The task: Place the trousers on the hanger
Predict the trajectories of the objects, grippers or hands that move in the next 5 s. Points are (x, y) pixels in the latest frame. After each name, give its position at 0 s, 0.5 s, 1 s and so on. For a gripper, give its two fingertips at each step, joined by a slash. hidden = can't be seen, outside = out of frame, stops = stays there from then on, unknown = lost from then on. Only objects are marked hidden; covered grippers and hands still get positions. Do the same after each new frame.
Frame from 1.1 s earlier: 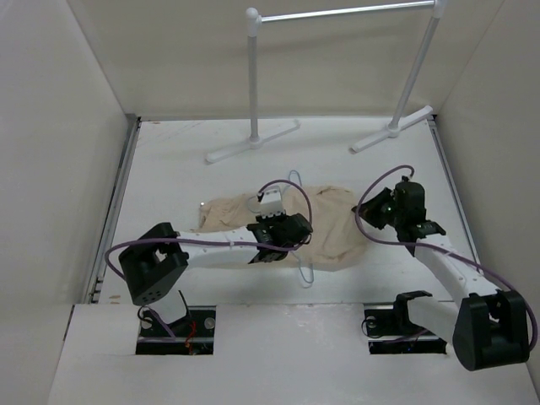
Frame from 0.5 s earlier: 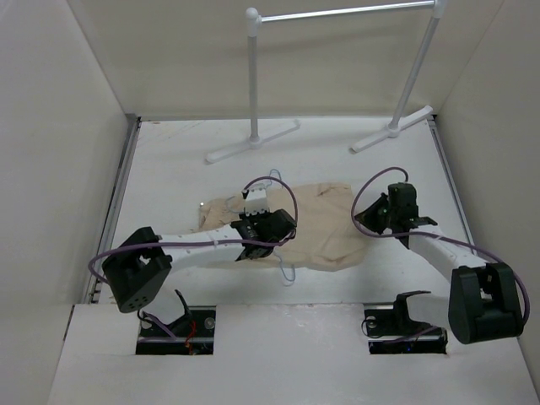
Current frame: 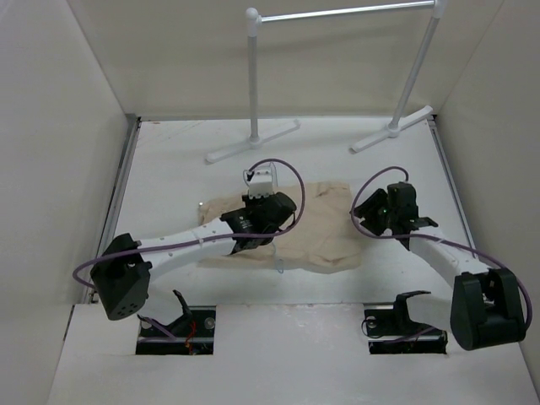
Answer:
beige trousers: (288, 226) (279, 186) (293, 192) (290, 193) (294, 182) (319, 138) (354, 123) (370, 119) (372, 115) stops
light blue wire hanger: (271, 214) (277, 146) (294, 140) (296, 136) (302, 121) (339, 79) (373, 65) (388, 63) stops
robot's left gripper: (262, 205)/(265, 205) (280, 130)/(282, 130) (304, 122)/(306, 121) (303, 120)/(305, 120) (285, 102)/(310, 100) (212, 103)/(248, 91) (216, 160)/(245, 149) (227, 169)/(253, 155) (232, 164)/(258, 151) (255, 177)/(283, 168) (264, 192)/(292, 184)
robot's right gripper: (351, 212)/(360, 221) (339, 153)/(351, 157) (284, 160)/(293, 158) (282, 159)/(282, 159) (286, 141)/(286, 141) (321, 79)/(321, 79) (361, 66)/(361, 66) (359, 64)/(368, 76) (375, 66)/(389, 84) (389, 152)/(406, 173) (380, 210)/(397, 232)

